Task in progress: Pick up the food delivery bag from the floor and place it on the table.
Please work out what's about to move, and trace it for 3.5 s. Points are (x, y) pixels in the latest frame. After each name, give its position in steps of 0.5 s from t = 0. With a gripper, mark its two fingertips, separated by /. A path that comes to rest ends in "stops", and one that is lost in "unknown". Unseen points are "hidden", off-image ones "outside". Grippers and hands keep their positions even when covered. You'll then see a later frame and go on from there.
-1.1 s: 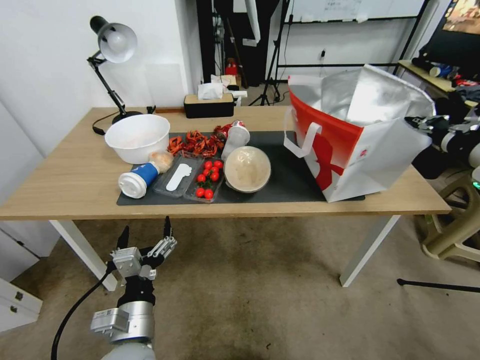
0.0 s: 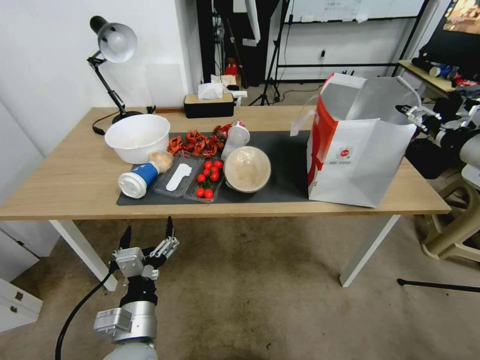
robot's left gripper: (132, 226)/(170, 217) (132, 226)/(170, 217) (130, 224)/(169, 215) (131, 221)/(170, 213) (139, 223)/(178, 217) (147, 229)/(185, 227) stops
robot's right gripper: (415, 123)/(399, 107) (445, 106)/(413, 91) (443, 88)/(401, 86) (409, 107)/(366, 111) (393, 180)/(353, 185) (371, 214)/(336, 214) (359, 220)/(327, 219) (358, 220)/(327, 220)

